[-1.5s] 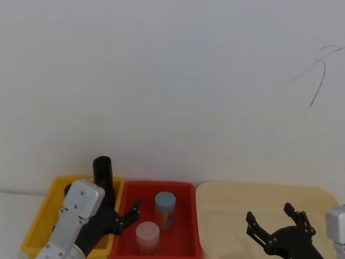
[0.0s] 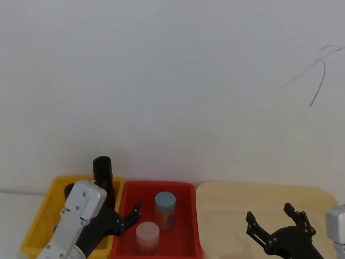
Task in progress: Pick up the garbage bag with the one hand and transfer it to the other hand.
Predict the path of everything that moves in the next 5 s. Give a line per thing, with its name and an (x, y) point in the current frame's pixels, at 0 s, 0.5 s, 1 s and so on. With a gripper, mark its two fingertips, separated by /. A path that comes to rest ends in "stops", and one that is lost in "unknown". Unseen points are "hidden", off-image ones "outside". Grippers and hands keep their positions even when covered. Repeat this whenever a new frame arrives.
black garbage bag roll: (79, 216) (79, 216) (79, 216) (79, 216) (79, 216) (79, 216) (80, 216) (84, 214) (85, 205) (109, 194) (132, 183)
robot's left gripper: (107, 183)/(139, 203) (93, 199)/(125, 221) (67, 203)/(99, 224) (46, 200)/(79, 218) (48, 201)/(79, 218) (60, 200)/(90, 217) (71, 197)/(98, 211) (84, 195)/(99, 205) (78, 183)/(91, 193) (82, 157)/(95, 166) (115, 147)/(126, 158)
robot's right gripper: (248, 214)/(284, 204) (248, 214)/(284, 204) (248, 214)/(284, 204) (248, 214)/(284, 204) (248, 214)/(284, 204) (248, 214)/(284, 204) (248, 214)/(284, 204) (248, 214)/(284, 204) (238, 214)/(272, 201) (218, 219)/(250, 198) (196, 229)/(223, 200)

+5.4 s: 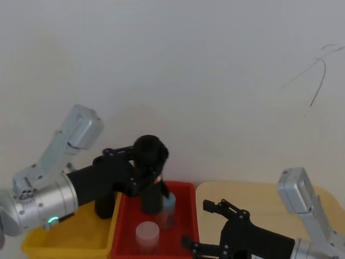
black garbage bag roll: (151, 174) (171, 180) (177, 182) (177, 182) (176, 182) (174, 182) (172, 182) (171, 181) (173, 181) (189, 180) (214, 175)
robot's left gripper: (150, 152)/(161, 164) (171, 157)/(182, 170) (178, 158)/(188, 172) (180, 159)/(190, 172) (180, 159)/(190, 172) (180, 159)/(190, 172) (180, 159)/(190, 172) (180, 159)/(191, 173) (175, 153)/(196, 180) (159, 142)/(184, 172) (128, 132)/(154, 157)
robot's right gripper: (181, 238)/(203, 204) (181, 229)/(202, 197) (184, 219)/(207, 190) (168, 211)/(191, 182) (150, 202)/(174, 173) (141, 197)/(164, 170) (142, 190)/(156, 174) (141, 190)/(155, 174) (144, 190)/(157, 174) (160, 188)/(174, 173) (190, 180)/(204, 168)

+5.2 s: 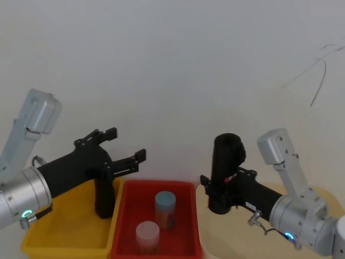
black garbage bag roll: (225, 173) (247, 185) (271, 189) (273, 215) (283, 228) (290, 233) stops
robot's left gripper: (116, 132)/(144, 154) (89, 136)/(120, 155) (65, 145)/(99, 160) (51, 153)/(86, 165) (47, 154)/(82, 167) stops
robot's right gripper: (202, 178)/(217, 167) (225, 189)/(240, 179) (250, 193)/(265, 184) (257, 194)/(281, 179) (256, 195)/(283, 178) (233, 206)/(257, 185) (200, 221)/(219, 196) (175, 231)/(191, 204) (164, 234)/(180, 207) (151, 236)/(166, 209) (141, 236)/(156, 210)

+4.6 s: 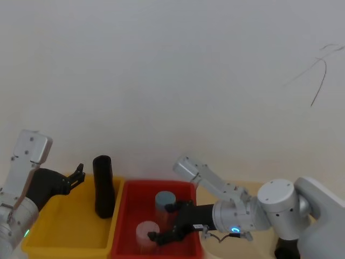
pink-lidded toothpick jar: (148, 238) (148, 238) (148, 238) (148, 238) (149, 236) (154, 222) (186, 181) (227, 174) (234, 203) (217, 226) (217, 223)
robot's right gripper: (149, 236)/(164, 209) (140, 237)/(155, 211) (135, 241)/(150, 215) (135, 241)/(147, 219) (136, 238)/(145, 221) (141, 221)/(151, 204) (175, 176)/(188, 162) (216, 168)/(231, 155) (229, 196)/(243, 183) (230, 210)/(251, 190) (230, 200)/(253, 181)

